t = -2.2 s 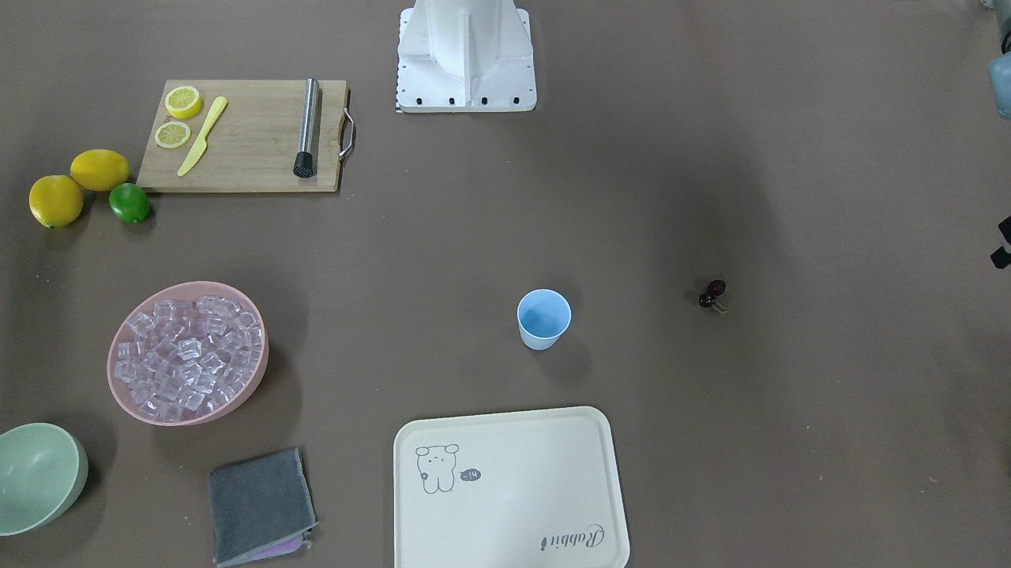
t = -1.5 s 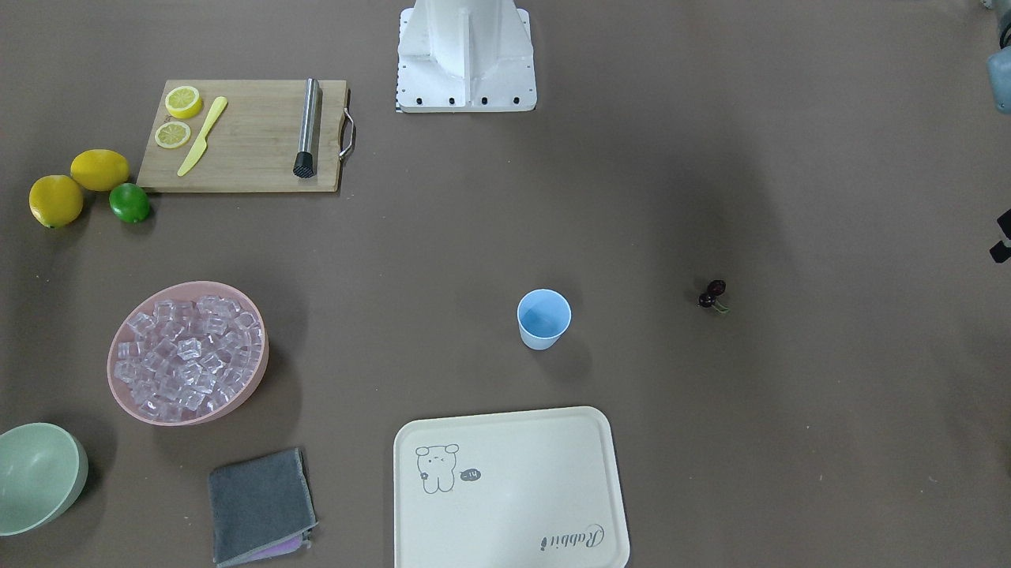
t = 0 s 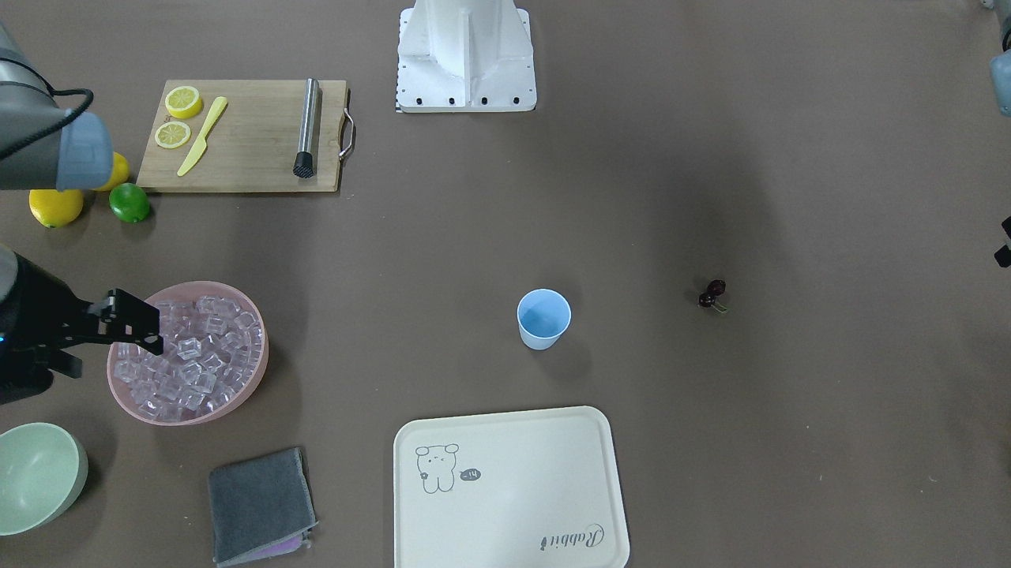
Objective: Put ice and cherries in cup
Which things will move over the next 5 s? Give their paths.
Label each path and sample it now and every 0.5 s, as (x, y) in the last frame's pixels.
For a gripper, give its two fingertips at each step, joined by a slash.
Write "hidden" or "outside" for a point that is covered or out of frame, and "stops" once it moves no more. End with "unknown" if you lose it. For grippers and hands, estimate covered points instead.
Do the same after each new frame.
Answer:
clear ice cube: (210, 364) (210, 364) (210, 364) (210, 364) (210, 364) (209, 366) (209, 367) (232, 352) (256, 337) (312, 326) (423, 319)
robot's right gripper: (156, 347)/(79, 368) (226, 371)/(159, 395) (243, 368)/(177, 389) (240, 367)/(177, 388) (233, 369)/(172, 388) (219, 375)/(186, 385) (211, 377)/(190, 384) (198, 376)/(181, 381) (234, 335)/(215, 340) (386, 302)/(368, 306) (515, 277)/(499, 280)

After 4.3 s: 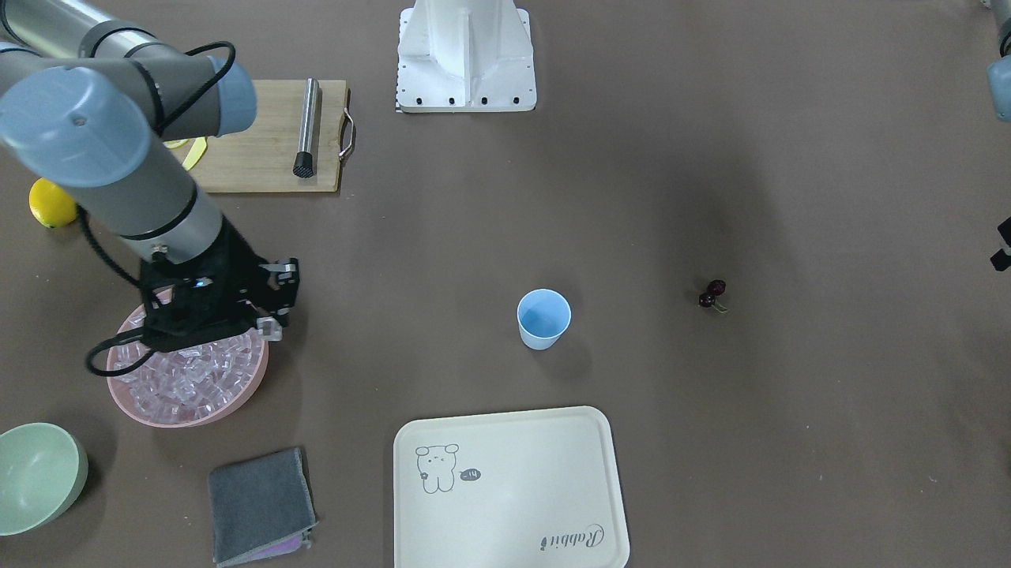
clear ice cube: (270, 328) (381, 321) (491, 314) (546, 316) (544, 327) stops
robot's right gripper: (318, 315)/(300, 320) (479, 278)/(461, 281) (552, 298)/(535, 300) (558, 313)/(542, 316) (564, 311)/(526, 317) (539, 311)/(471, 326) (318, 365)/(242, 391) (220, 374)/(146, 403) (216, 367)/(149, 398) (228, 361)/(163, 391) (227, 363)/(169, 391)

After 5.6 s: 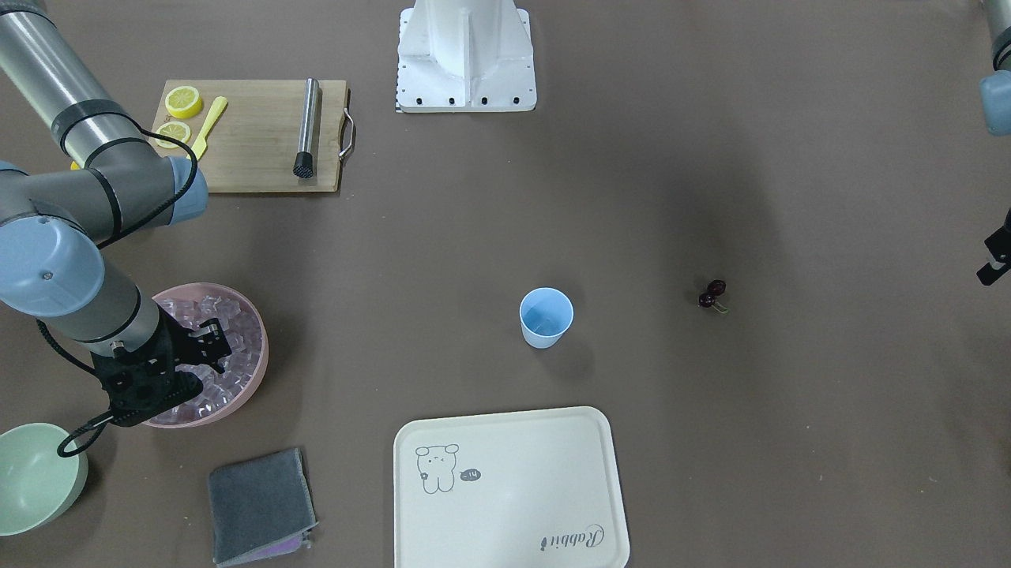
clear ice cube: (204, 377) (205, 375) (207, 372) (216, 334) (361, 315) (469, 311) (541, 318) stops
robot's right gripper: (224, 366)/(172, 391) (213, 374)/(189, 385) (211, 373)/(195, 381) (217, 337)/(199, 345) (392, 296)/(374, 302) (550, 296)/(534, 299) (557, 310)/(542, 313) (561, 307)/(540, 311) (528, 291)/(459, 302) (337, 328)/(265, 333) (239, 338)/(169, 346)

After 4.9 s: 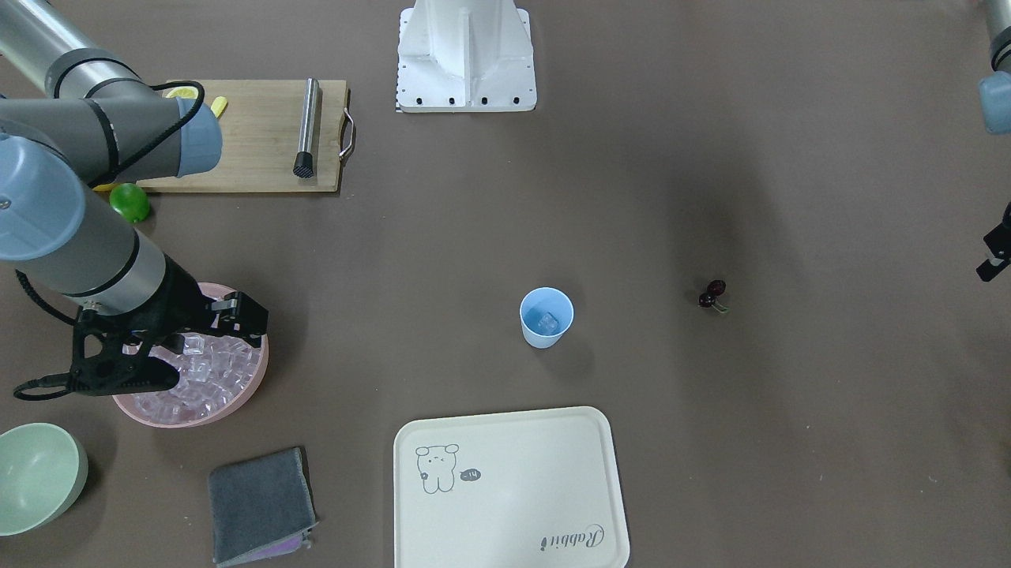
clear ice cube: (193, 346) (193, 346) (193, 346) (193, 346) (193, 345) (194, 344) (200, 337) (268, 323) (354, 313) (460, 307) (537, 305)
robot's left gripper: outside/(983, 276) outside/(979, 278) outside/(978, 277) outside/(978, 277) outside/(978, 279) outside/(977, 279) outside/(976, 277) outside/(976, 278) outside/(971, 280) outside/(962, 284) outside/(961, 285)
robot's right gripper: (247, 340)/(176, 347) (223, 333)/(160, 345) (218, 338)/(163, 351) (219, 339)/(172, 350) (224, 337)/(182, 346) (210, 340)/(191, 344) (203, 336)/(184, 340) (252, 323)/(233, 328) (442, 298)/(423, 299) (536, 291)/(518, 292) (548, 299)/(530, 300)

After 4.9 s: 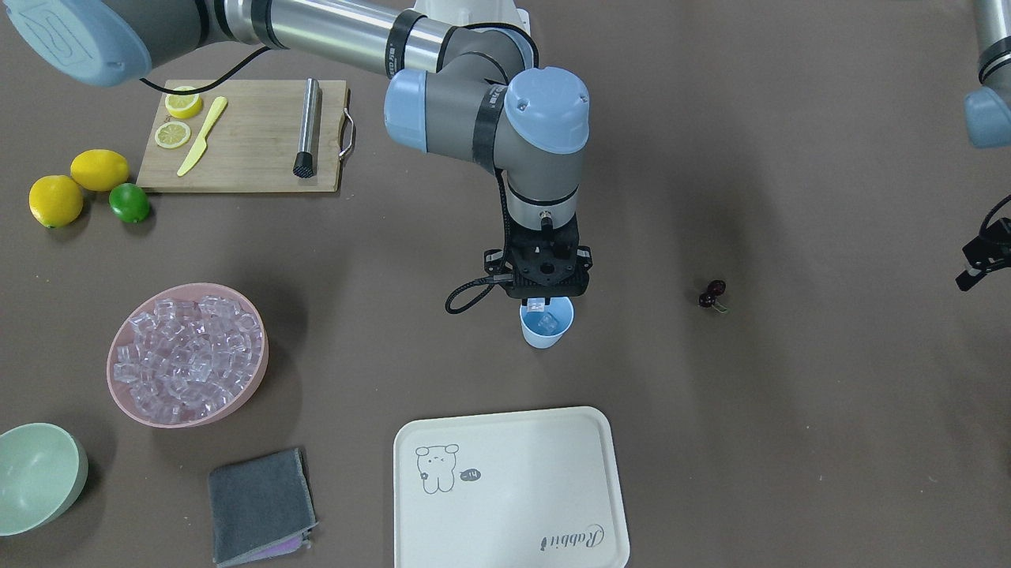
robot's left gripper: outside/(962, 285) outside/(963, 287) outside/(965, 291) outside/(969, 297) (1007, 324)/(941, 305) (969, 336)/(904, 314) (898, 325)/(839, 304) (806, 305)/(756, 286) (732, 294)/(683, 277) (726, 296)/(687, 285) (725, 295)/(689, 286)
robot's right gripper: (544, 298)/(527, 299) (552, 299)/(535, 300) (551, 303)/(528, 304) (550, 318)/(487, 321) (350, 346)/(281, 354) (73, 311)/outside outside outside outside outside outside

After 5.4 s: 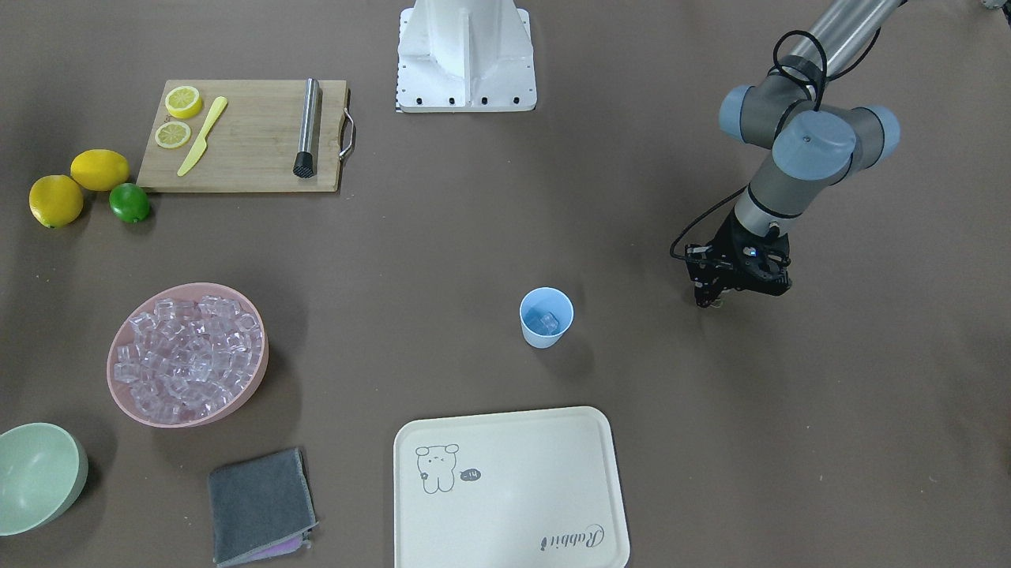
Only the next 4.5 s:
pair of dark red cherries: (708, 295) (664, 281) (617, 277) (564, 293) (543, 310) (540, 319) stops
robot's left gripper: (713, 293)/(696, 289) (695, 281)/(685, 279) (597, 266)/(586, 263) (550, 294)/(540, 291) (556, 305)/(545, 302) (609, 291)/(554, 277) (855, 297)/(794, 290) outside outside outside

